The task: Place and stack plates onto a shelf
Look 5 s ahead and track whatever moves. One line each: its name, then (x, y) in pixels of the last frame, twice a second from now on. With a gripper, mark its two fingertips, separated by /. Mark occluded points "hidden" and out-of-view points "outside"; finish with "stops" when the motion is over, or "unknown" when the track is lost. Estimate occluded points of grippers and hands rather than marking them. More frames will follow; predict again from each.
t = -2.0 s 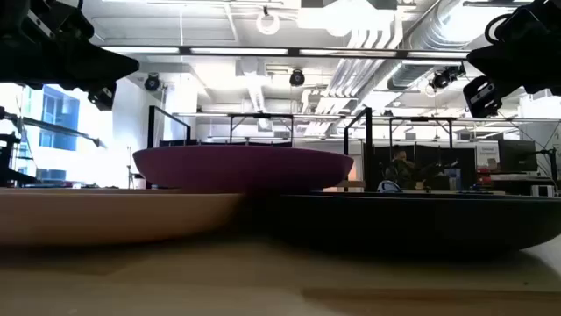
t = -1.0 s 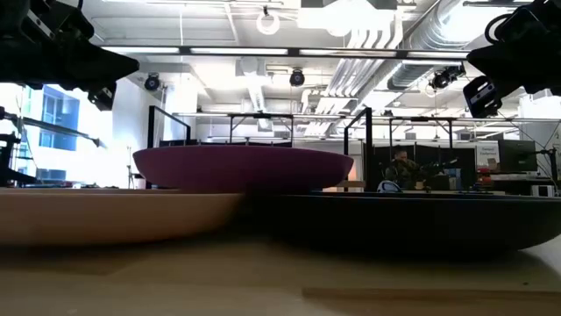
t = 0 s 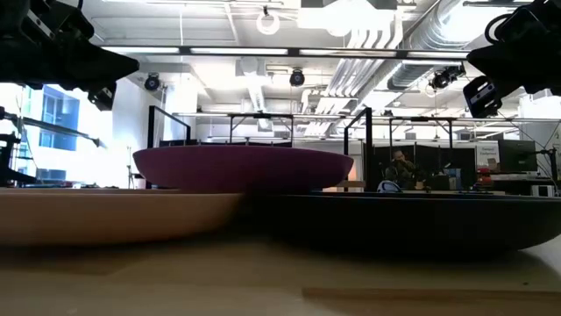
purple plate: (244, 171) (244, 171) (244, 171) (244, 171) (244, 171) (244, 171) (245, 171) (252, 170) (259, 169) (255, 153) (243, 85)
robot's right gripper: (470, 61)/(470, 61) (470, 61)/(470, 61) (470, 61)/(470, 61) (457, 4)/(457, 4) outside (312, 10)/(312, 11) (348, 115)/(367, 141) (319, 158)/(348, 180) (334, 175)/(336, 177) (332, 160)/(332, 160) (296, 81)/(296, 81)

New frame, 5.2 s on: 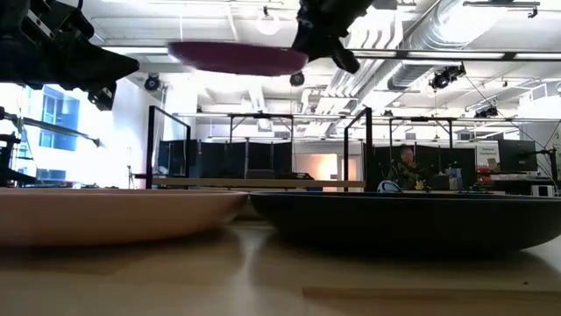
purple plate: (238, 58) (263, 100) (289, 143) (300, 168) (301, 171) (302, 171) (302, 171) (306, 170) (312, 170) stops
robot's right gripper: (288, 69)/(288, 69) (315, 116)/(315, 116) (322, 145)/(322, 145) (324, 145)/(329, 145) (287, 104)/(297, 108) (236, 143)/(238, 143) (252, 163)/(252, 163) (262, 166)/(262, 166) (267, 167)/(267, 167) (272, 132)/(272, 132) (304, 67)/(304, 67)

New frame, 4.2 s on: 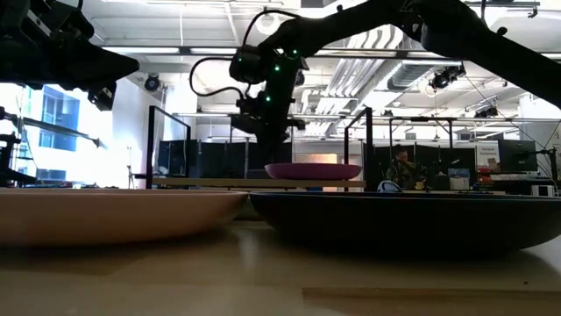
peach plate: (101, 217) (101, 217) (101, 217) (101, 217) (101, 217) (101, 217) (101, 217) (101, 217) (100, 145) (98, 74) (226, 70)
black plate: (410, 224) (410, 224) (410, 224) (410, 224) (410, 224) (410, 224) (410, 224) (410, 224) (416, 224) (422, 224) (423, 224)
robot's left gripper: (140, 67)/(140, 67) (140, 67)/(140, 67) (140, 67)/(140, 67) (140, 67)/(140, 67) (142, 65)/(142, 65) (138, 22)/(135, 10) (70, 118)/(74, 103) (72, 187)/(84, 178) (67, 213)/(73, 210) (65, 133)/(66, 133) (219, 70)/(219, 70)
robot's right gripper: (265, 161)/(265, 161) (284, 112)/(284, 112) (326, 19)/(326, 19) (368, 8)/(368, 8) (369, 4)/(369, 4) (386, 16)/(386, 16) (406, 36)/(406, 36) (409, 44)/(409, 44) stops

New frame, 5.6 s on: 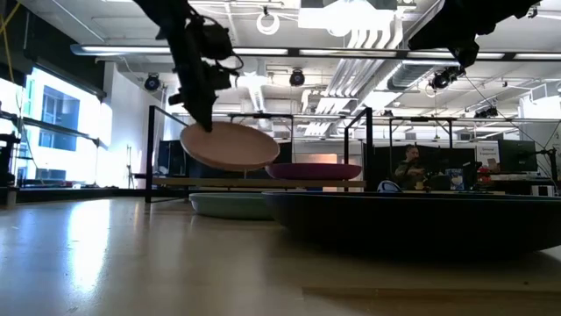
purple plate: (313, 171) (324, 172) (324, 172) (324, 172) (324, 172) (324, 172) (324, 172) (324, 172) (321, 172) stops
peach plate: (230, 146) (224, 157) (214, 162) (210, 163) (213, 167) stops
robot's left gripper: (208, 129)/(208, 129) (204, 139)/(204, 139) (199, 139)/(202, 139) (219, 85)/(224, 82) (210, 9)/(210, 9) outside stops
robot's right gripper: (410, 47)/(410, 47) (409, 48)/(409, 48) (409, 48)/(409, 48) (400, 40)/(400, 40) (395, 58)/(395, 58) (394, 70)/(394, 70) (398, 161)/(398, 161) (376, 172)/(376, 172) (369, 171)/(369, 171) (363, 165)/(363, 165) (360, 163)/(360, 163)

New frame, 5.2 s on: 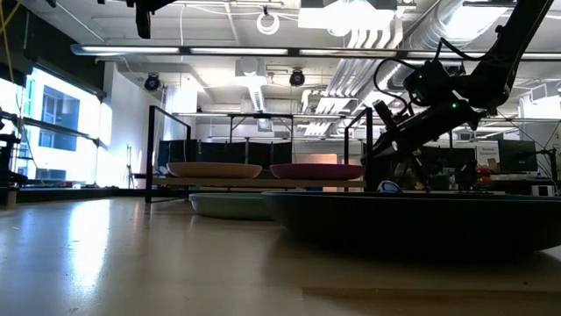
pale green plate: (251, 206) (251, 206) (251, 206) (251, 206) (251, 206) (251, 206) (251, 206) (251, 206) (251, 206) (251, 206) (246, 194)
robot's left gripper: outside outside outside outside outside outside outside outside (186, 93)/(188, 89) (185, 182)/(209, 171) (178, 213)/(204, 206)
robot's right gripper: (361, 163)/(361, 163) (366, 167)/(366, 167) (365, 170)/(365, 170) (363, 168)/(363, 168) (387, 126)/(387, 126) (379, 23)/(379, 23) outside outside outside outside outside

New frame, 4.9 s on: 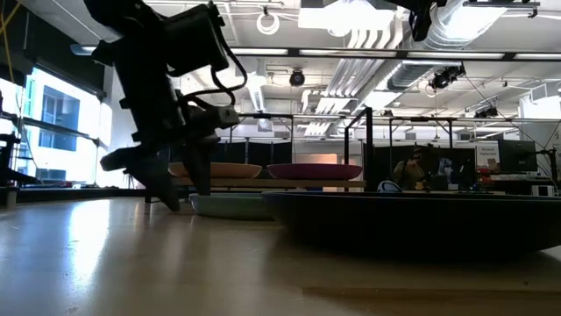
pale green plate: (251, 206) (226, 147) (205, 82) (208, 14) (241, 30) (248, 109) (241, 139) (227, 161) (222, 166) stops
black plate: (423, 224) (447, 228) (466, 231) stops
robot's left gripper: (179, 209)/(206, 201) (191, 194)/(192, 194) (156, 97)/(156, 97) (168, 55)/(168, 55) (214, 45)/(214, 45) (213, 113)/(213, 113) (208, 130)/(208, 131) (198, 130)/(199, 131) (201, 127)/(207, 127) (252, 36)/(258, 29) outside
robot's right gripper: outside outside outside (345, 2)/(345, 2) outside outside outside outside outside outside outside

